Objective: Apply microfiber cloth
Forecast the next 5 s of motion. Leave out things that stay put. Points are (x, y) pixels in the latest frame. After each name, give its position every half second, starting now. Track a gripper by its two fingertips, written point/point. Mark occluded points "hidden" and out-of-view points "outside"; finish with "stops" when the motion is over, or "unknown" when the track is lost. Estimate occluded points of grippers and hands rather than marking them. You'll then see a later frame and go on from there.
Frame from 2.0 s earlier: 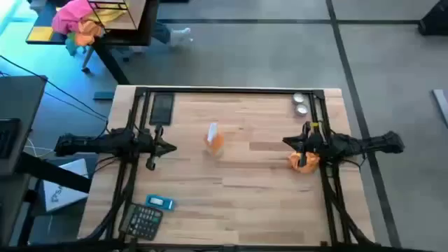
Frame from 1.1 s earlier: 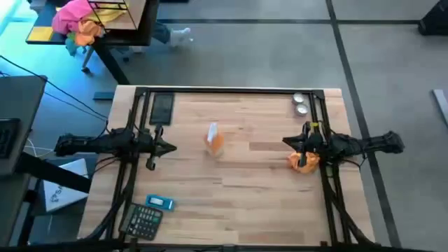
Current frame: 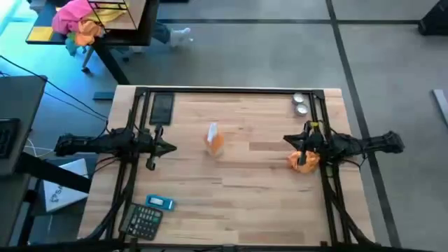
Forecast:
orange spray bottle: (214, 141) (214, 141) (214, 141) (214, 141) (214, 141) (219, 121) (222, 112) (223, 108) (225, 104) stops
tablet with teal back: (162, 109) (162, 109) (162, 109) (162, 109) (162, 109) (162, 109) (162, 110) (163, 110) (167, 116) (182, 145) (197, 174)
left gripper: (176, 148)/(176, 148) (176, 148)/(176, 148) (177, 148)/(177, 148) (175, 141)/(175, 142) (169, 133)/(169, 134) (159, 125)/(160, 128) (161, 122)/(163, 125) (166, 119)/(168, 122) (172, 122)/(173, 125) (180, 150)/(179, 153) (187, 178)/(186, 181)
right gripper: (283, 137)/(283, 138) (293, 132)/(293, 133) (270, 144)/(270, 146) (242, 156)/(242, 163) (216, 165)/(214, 173) (226, 140)/(221, 146) (227, 144)/(222, 152) (223, 159)/(220, 167) (219, 171)/(217, 179) (213, 173)/(210, 180) (206, 175)/(203, 181)

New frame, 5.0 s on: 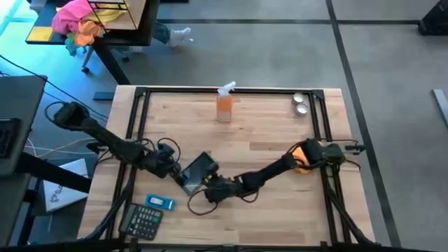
tablet with teal back: (197, 174) (204, 178) (217, 185) (221, 188) (222, 187) (219, 176) (209, 176) (206, 174) (206, 169) (189, 140) (181, 138)
left gripper: (187, 178)/(186, 181) (188, 172)/(183, 182) (193, 178)/(192, 180) (210, 181)/(209, 183) (211, 184)/(210, 185) (203, 172)/(202, 177) (202, 171)/(200, 176) (204, 167)/(202, 174) (202, 167)/(201, 169) (183, 138)/(182, 142) (175, 135)/(177, 141)
right gripper: (206, 175)/(203, 181) (209, 176)/(206, 180) (220, 181)/(217, 184) (230, 186)/(227, 189) (227, 188)/(225, 190) (225, 183)/(223, 185) (215, 182)/(213, 185) (212, 178)/(209, 181) (212, 173)/(206, 181) (213, 165)/(211, 177) (206, 147)/(201, 163)

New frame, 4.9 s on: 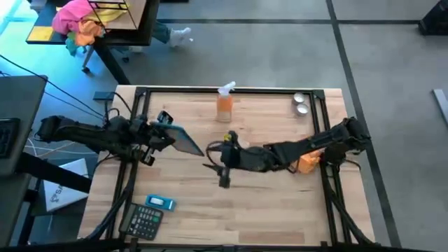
tablet with teal back: (179, 139) (187, 135) (187, 140) (186, 146) (186, 149) (185, 148) (184, 147) (185, 146) (187, 146) (190, 133) (188, 127)
left gripper: (174, 135)/(175, 141) (183, 134)/(184, 139) (179, 133)/(178, 140) (176, 132)/(173, 141) (174, 132)/(170, 142) (175, 132)/(172, 141) (176, 133)/(173, 140) (176, 133)/(174, 139) (176, 134)/(176, 137) (181, 122)/(182, 125) (183, 117)/(185, 119)
right gripper: (207, 149)/(203, 165) (199, 139)/(194, 157) (199, 143)/(196, 158) (199, 147)/(198, 159) (199, 150)/(200, 159) (199, 151)/(200, 158) (199, 151)/(200, 158) (199, 149)/(201, 160) (204, 148)/(202, 162) (238, 109)/(231, 122) (233, 102)/(223, 113)

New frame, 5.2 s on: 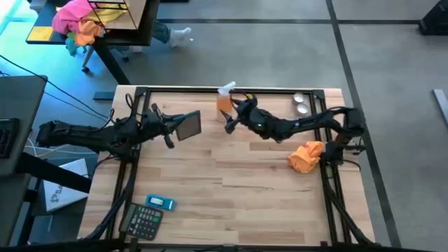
orange spray bottle: (225, 104) (223, 106) (221, 108) (224, 148) (219, 176) (216, 177) (215, 175) (215, 173) (214, 172) stops
tablet with teal back: (187, 125) (187, 126) (186, 126) (188, 127) (199, 133) (206, 138) (207, 138) (207, 138) (207, 138) (208, 137) (209, 133)
left gripper: (184, 115)/(186, 118) (183, 115)/(185, 118) (182, 115)/(184, 118) (183, 116)/(185, 119) (192, 122)/(192, 125) (202, 129)/(202, 133) (204, 130)/(204, 133) (205, 130)/(205, 134) (206, 130)/(206, 133) (205, 129)/(205, 133) (205, 124)/(206, 128)
right gripper: (231, 99)/(221, 110) (227, 100)/(218, 109) (222, 101)/(216, 109) (223, 136)/(218, 147) (218, 164)/(212, 177) (217, 165)/(211, 181) (217, 161)/(212, 178) (216, 156)/(214, 175) stops

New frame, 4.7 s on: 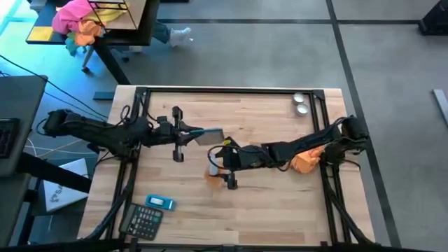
orange spray bottle: (214, 172) (216, 167) (215, 169) (216, 173) (217, 182) (217, 185) (216, 184) (216, 184) (216, 182) stops
tablet with teal back: (208, 137) (210, 130) (211, 128) (208, 128) (205, 126) (203, 127) (203, 135) (204, 137) (202, 132) (197, 133) (193, 134)
left gripper: (204, 129)/(204, 132) (206, 120)/(207, 124) (204, 116)/(205, 120) (202, 126)/(202, 129) (208, 138)/(207, 140) (210, 145)/(209, 147) (209, 156)/(207, 159) (208, 161)/(207, 163) (207, 154)/(207, 156) (204, 153)/(203, 155) (200, 152)/(199, 154)
right gripper: (214, 155)/(211, 175) (215, 157)/(214, 171) (215, 158)/(215, 172) (216, 159)/(214, 177) (216, 163)/(213, 184) (214, 166)/(214, 187) (214, 167)/(214, 187) (214, 168)/(214, 186) (213, 169)/(213, 185) stops

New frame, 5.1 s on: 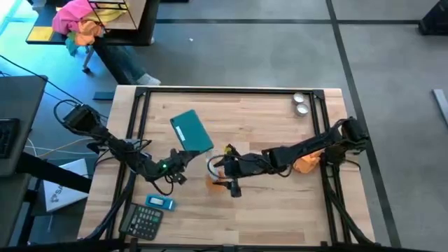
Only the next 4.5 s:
orange spray bottle: (215, 179) (215, 178) (215, 176) (216, 173) (217, 169) (229, 162) (253, 142) (264, 132) stops
tablet with teal back: (192, 134) (192, 134) (192, 135) (190, 134) (188, 133) (187, 133) (187, 132) (189, 135) (192, 140) (195, 145)
left gripper: (199, 152)/(199, 154) (200, 153)/(199, 155) (200, 153)/(199, 155) (197, 150)/(197, 152) (195, 147)/(195, 149) (193, 145)/(194, 148) (190, 140)/(192, 143) (190, 139)/(191, 142) (192, 141)/(193, 144) (194, 143)/(195, 146)
right gripper: (213, 165)/(212, 183) (210, 162)/(211, 183) (209, 159)/(210, 183) (211, 155)/(211, 177) (213, 152)/(212, 170) (231, 143)/(226, 159) (259, 123)/(249, 135) (274, 120)/(264, 129) (282, 131)/(276, 141) (290, 143)/(287, 152)

